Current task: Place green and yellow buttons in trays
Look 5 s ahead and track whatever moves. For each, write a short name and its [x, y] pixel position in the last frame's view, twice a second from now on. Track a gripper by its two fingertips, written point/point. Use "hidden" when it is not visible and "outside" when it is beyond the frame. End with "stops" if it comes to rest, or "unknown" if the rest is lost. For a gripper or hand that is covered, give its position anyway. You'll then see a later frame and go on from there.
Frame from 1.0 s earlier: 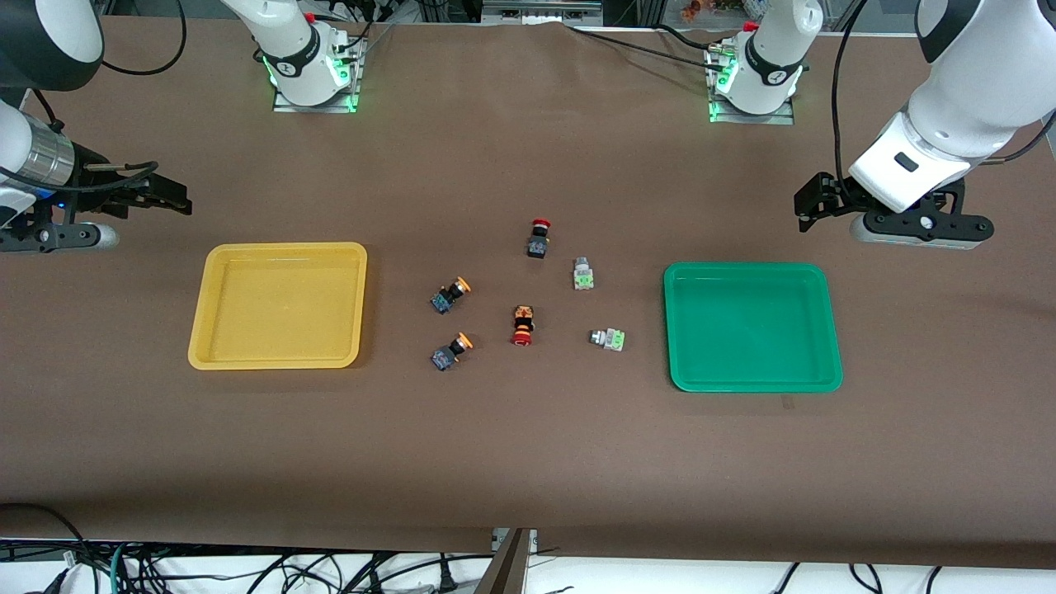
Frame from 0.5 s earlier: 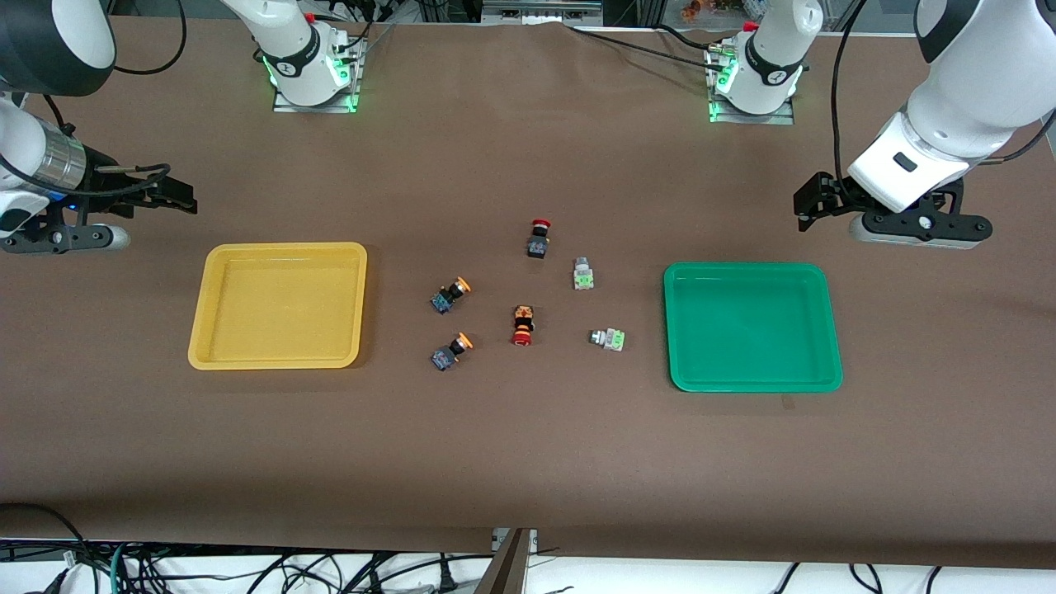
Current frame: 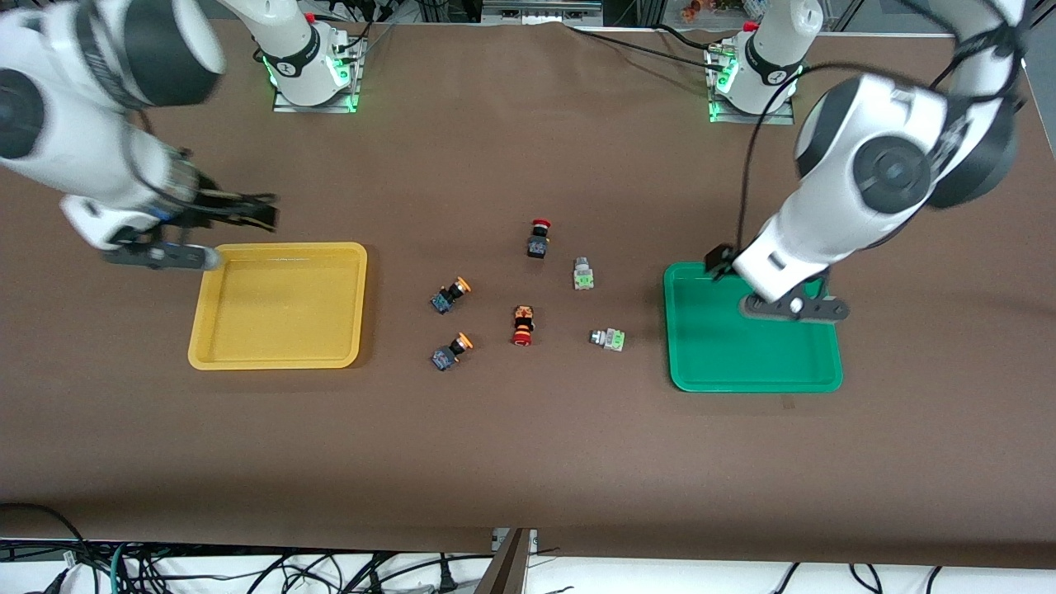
yellow-capped button: [449, 295] [449, 295] [449, 295] [449, 295] [446, 294] [374, 292] [291, 287] [278, 291] hidden [280, 292] [280, 292]
green and white button: [607, 338] [607, 338] [607, 338] [607, 338] [607, 338] hidden hidden hidden [726, 353] stops
robot's left gripper: [718, 276]/[775, 280] [643, 356]/[683, 329] [611, 371]/[627, 331] [603, 358]/[617, 318] [609, 352]/[614, 335] [660, 356]/[670, 339] [739, 368]/[753, 354] [700, 362]/[738, 339] [587, 282]/[632, 276] [562, 281]/[604, 281] [567, 280]/[596, 280]
robot's right gripper: [211, 223]/[268, 227] [370, 259]/[410, 284] [424, 272]/[454, 302] [429, 274]/[457, 304] [440, 288]/[452, 302] [377, 282]/[392, 295] [265, 283]/[283, 292] [266, 286]/[286, 293] [296, 297]/[336, 320] [403, 325]/[429, 360] [434, 340]/[454, 376]

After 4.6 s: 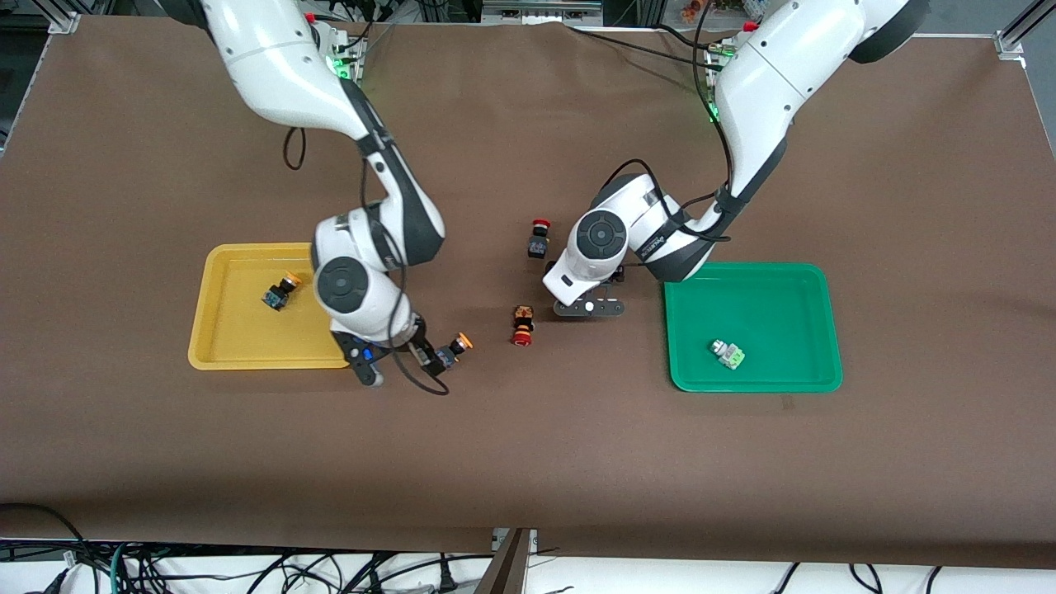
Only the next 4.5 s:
yellow-capped button: [450, 351] [447, 350] [443, 348] [400, 330] [349, 308] [323, 297] stops
robot's left gripper: [562, 279]/[603, 280] [570, 281]/[594, 281] [610, 290]/[629, 291] [739, 329]/[759, 334] [741, 330]/[781, 339] [780, 277]/[847, 284] [854, 255]/[927, 260] [858, 220]/[925, 220] stops
robot's right gripper: [416, 330]/[439, 365] [435, 340]/[454, 375] [441, 349]/[450, 365] [367, 323]/[381, 337] [309, 300]/[324, 311] [316, 292]/[349, 312] [228, 275]/[275, 297] [120, 237]/[172, 256] [105, 217]/[162, 221] [127, 204]/[185, 202]

